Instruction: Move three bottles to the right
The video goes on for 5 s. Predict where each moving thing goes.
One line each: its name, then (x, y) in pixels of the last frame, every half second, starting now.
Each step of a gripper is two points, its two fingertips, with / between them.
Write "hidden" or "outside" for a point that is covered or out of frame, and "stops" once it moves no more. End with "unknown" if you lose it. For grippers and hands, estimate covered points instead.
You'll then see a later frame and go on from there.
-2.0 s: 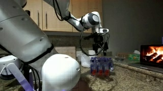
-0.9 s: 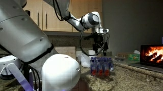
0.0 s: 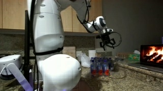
gripper: (114, 49)/(105, 50) (112, 54)/(105, 55) (109, 59)/(102, 59) (107, 62)/(101, 61) (106, 63)/(104, 62) (104, 62)/(104, 62) (103, 61)/(100, 61) (105, 59)/(98, 58) (105, 59)/(98, 58) (107, 59)/(99, 58) (107, 61)/(99, 60)

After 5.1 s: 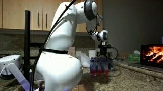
Fiji water bottle: (99, 68) (100, 68) (100, 68) (100, 68) (100, 68) (100, 68) (100, 68) (99, 68) (97, 67) stops
gripper: (107, 61)/(99, 60) (105, 61)/(101, 61) (103, 61)/(103, 61) (102, 60)/(101, 60) (103, 58)/(99, 57) (103, 58)/(96, 58) (102, 61)/(96, 60) (100, 62)/(97, 62) (99, 62)/(98, 62) (100, 61)/(98, 61) (104, 58)/(99, 58)

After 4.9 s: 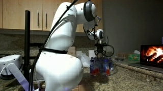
Fiji water bottle: (107, 68) (107, 68) (107, 68) (107, 68) (107, 66) (108, 64) (109, 62) (109, 61) (111, 60) (123, 61) (133, 65)
gripper: (103, 59)/(98, 59) (107, 56)/(100, 56) (108, 57)/(100, 58) (109, 60)/(102, 60) (107, 62)/(104, 62) (107, 61)/(104, 61) (109, 54)/(107, 55) (109, 52)/(107, 52) (110, 52)/(107, 53) (121, 52)/(118, 52) (134, 55)/(130, 55)

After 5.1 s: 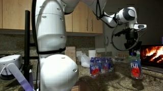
Fiji water bottle: (136, 66) (139, 68) (143, 70) (147, 73) (152, 76) (154, 78) (156, 80) (157, 82) stops
gripper: (135, 56)/(132, 55) (137, 57)/(133, 57) (141, 59)/(138, 58) (149, 63)/(145, 62) (152, 66)/(148, 64) (155, 68)/(151, 66) (158, 69)/(152, 66) (162, 68)/(151, 64) (156, 58)/(144, 56) (123, 50)/(115, 51) (117, 51)/(109, 51)

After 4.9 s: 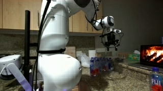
Fiji water bottle: (96, 67) (96, 67) (96, 67) (96, 67) (96, 67) (96, 67) (96, 67) (97, 66) (99, 64) (106, 62) (114, 61)
gripper: (116, 51)/(109, 51) (115, 51)/(108, 51) (109, 53)/(102, 54) (104, 56)/(98, 56) (102, 59)/(96, 58) (101, 62)/(95, 61) (100, 63)/(97, 62) (100, 63)/(97, 62) (101, 61)/(98, 60) (107, 56)/(104, 56) (116, 55)/(113, 56)

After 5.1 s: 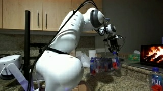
Fiji water bottle: (116, 61) (124, 63) (131, 66) (136, 70) (138, 72) (139, 74) (139, 75) (139, 75) (139, 76) stops
gripper: (117, 55)/(114, 56) (126, 56)/(122, 57) (134, 59)/(129, 59) (140, 63)/(134, 63) (141, 65)/(135, 65) (142, 67)/(136, 67) (140, 67)/(134, 67) (142, 67)/(136, 67) (143, 67)/(136, 67) (142, 69)/(136, 69) (143, 69)/(136, 69)

